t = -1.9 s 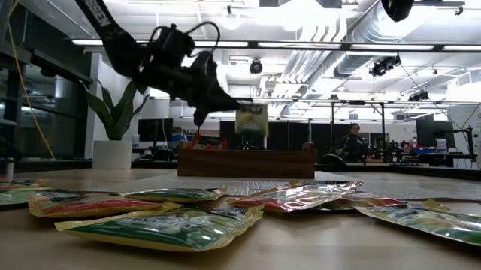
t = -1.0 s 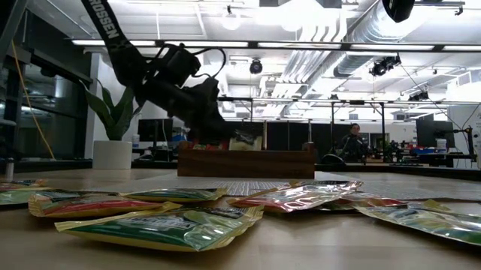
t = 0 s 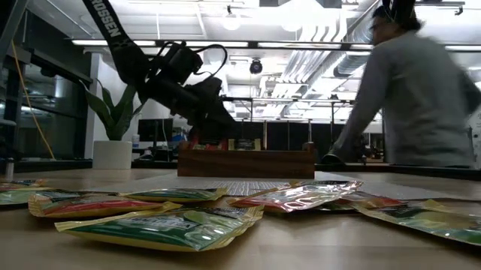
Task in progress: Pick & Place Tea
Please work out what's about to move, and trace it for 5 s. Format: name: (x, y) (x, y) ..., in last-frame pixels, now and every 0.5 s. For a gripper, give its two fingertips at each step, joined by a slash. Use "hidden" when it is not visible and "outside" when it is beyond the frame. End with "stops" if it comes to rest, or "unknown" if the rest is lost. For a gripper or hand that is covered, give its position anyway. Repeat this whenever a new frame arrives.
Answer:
red tea packet: (96, 204) (96, 204) (96, 204) (96, 204) (96, 204) (96, 204) (96, 204) (96, 204) (96, 204) (95, 204) (81, 205)
robot's left gripper: (237, 129)/(242, 121) (241, 116)/(245, 104) (225, 86)/(229, 72) (194, 99)/(200, 82) (155, 112)/(164, 90) (144, 137)/(155, 113) (155, 151)/(167, 126) (145, 159)/(156, 134) stops
robot's right gripper: outside outside outside (289, 10)/(289, 10) (253, 36)/(253, 36) (218, 119)/(218, 119) (219, 128)/(219, 128) (202, 113)/(202, 113) (176, 138)/(176, 138) (197, 163)/(197, 163) (199, 234)/(199, 234)

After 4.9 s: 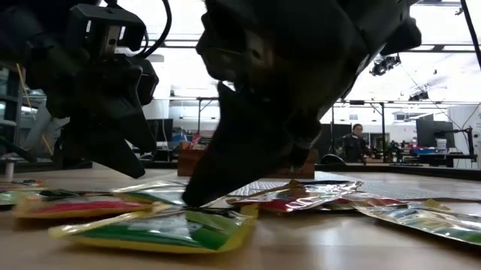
green tea packet: (167, 195) (153, 198) (151, 197) (154, 194) (153, 195) (151, 198) (155, 199) (179, 171) (219, 114) (244, 97) (248, 110)
green tea packet: (164, 228) (159, 232) (161, 232) (162, 232) (162, 232) (159, 233) (159, 236) stops
red tea packet: (84, 205) (59, 208) (54, 208) stops
robot's left gripper: (142, 160)/(152, 134) (132, 163)/(151, 133) (122, 172)/(146, 145) (147, 184)/(174, 155) (156, 185)/(181, 156) (163, 178)/(164, 177) (164, 176)/(164, 176) (182, 138)/(182, 138) (212, 73)/(212, 73) (236, 76)/(236, 76) (239, 86)/(239, 86)
robot's right gripper: (198, 225)/(198, 225) (195, 237)/(195, 237) (187, 229)/(187, 229) (180, 223)/(180, 223) (180, 226)/(180, 226) (181, 229)/(181, 229) (185, 199)/(185, 199) (217, 71)/(217, 71) (318, 49)/(318, 49) (372, 60)/(372, 60) (391, 70)/(391, 70)

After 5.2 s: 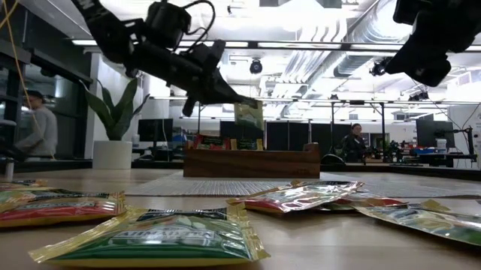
green tea packet: (249, 115) (255, 137) (248, 146) (250, 148) (249, 156) stops
robot's left gripper: (242, 92)/(242, 92) (248, 116)/(248, 116) (243, 122)/(243, 122) (244, 121)/(246, 120) (251, 106)/(257, 98) (254, 82)/(254, 82) (224, 61)/(224, 61) (239, 33)/(239, 33) outside (378, 88)/(380, 85) (359, 120)/(406, 60)
robot's right gripper: (388, 70)/(388, 70) (390, 71)/(390, 71) (391, 73)/(391, 73) (391, 73)/(391, 73) (393, 72)/(393, 72) (386, 56)/(386, 56) (385, 45)/(385, 45) (470, 45)/(470, 45) outside outside outside

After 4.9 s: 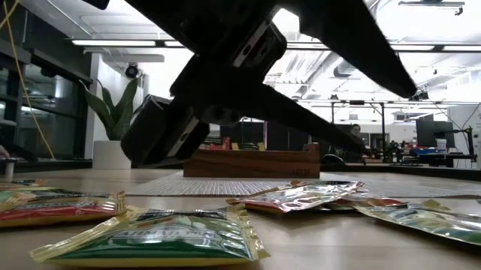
green tea packet: (434, 221) (434, 221) (440, 208) (440, 208) (443, 205) (448, 199) (430, 163) (407, 120) (383, 77) (312, 72) (280, 91)
green tea packet: (160, 238) (160, 238) (160, 238) (171, 230) (173, 237) stops
robot's left gripper: (360, 116)/(404, 61) (353, 129)/(402, 69) (352, 148)/(401, 90) (367, 182)/(411, 128) (380, 170)/(418, 123) (396, 151)/(398, 149) (388, 160)/(388, 160) (409, 136)/(409, 136) (382, 25)/(382, 25) (287, 29)/(287, 29) (275, 71)/(275, 71)

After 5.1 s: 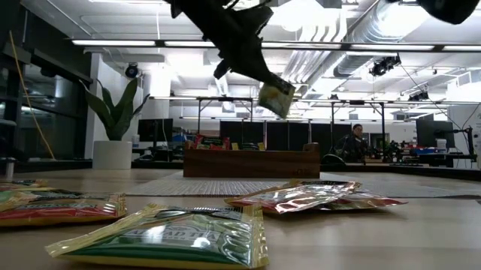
green tea packet: (277, 96) (263, 115) (250, 137) (252, 145) (252, 152) (252, 154) stops
robot's left gripper: (272, 73)/(272, 73) (256, 94)/(256, 94) (245, 111)/(245, 111) (247, 127)/(247, 127) (245, 129)/(248, 127) (249, 110)/(259, 99) (234, 71)/(237, 67) (251, 29)/(251, 29) (266, 97)/(266, 97) (243, 134)/(243, 134) (248, 136)/(248, 136)
robot's right gripper: (384, 1)/(384, 1) (363, 19)/(363, 19) (361, 18)/(361, 18) (359, 16)/(359, 16) (360, 16)/(360, 16) (365, 17)/(365, 17) (377, 20)/(377, 20) (377, 25)/(377, 25) (363, 43)/(363, 43) (344, 91)/(344, 91) (331, 111)/(331, 111)

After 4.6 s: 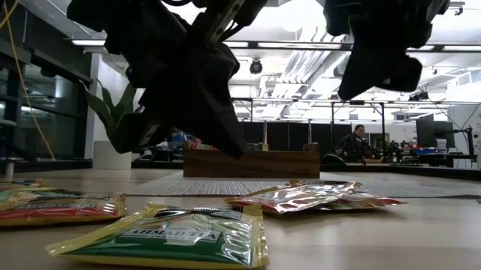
green tea packet: (173, 237) (173, 237) (173, 237) (173, 237) (173, 237) (173, 237) (173, 237) (171, 238) (164, 240) stops
red tea packet: (295, 197) (295, 197) (300, 198) (309, 202) (308, 201) (308, 200) (307, 197) (308, 193) (303, 177) (317, 87) (332, 33)
red tea packet: (352, 200) (352, 200) (349, 199) (345, 196) (346, 196) (343, 198) (338, 202) (340, 201) stops
robot's left gripper: (244, 134)/(244, 134) (253, 143)/(253, 143) (265, 162)/(265, 162) (256, 204)/(256, 204) (254, 213)/(254, 213) (254, 213)/(254, 213) (256, 212)/(256, 212) (259, 211)/(259, 211) (218, 163)/(227, 158) (172, 125)/(180, 120) (174, 92)/(181, 85)
robot's right gripper: (341, 99)/(341, 99) (331, 111)/(331, 111) (347, 121)/(347, 121) (357, 105)/(357, 106) (356, 108)/(357, 125) (359, 173)/(360, 201) (342, 178)/(345, 201) (347, 193)/(347, 194) (334, 154)/(334, 155) (341, 73)/(341, 73) (351, 22)/(351, 22)

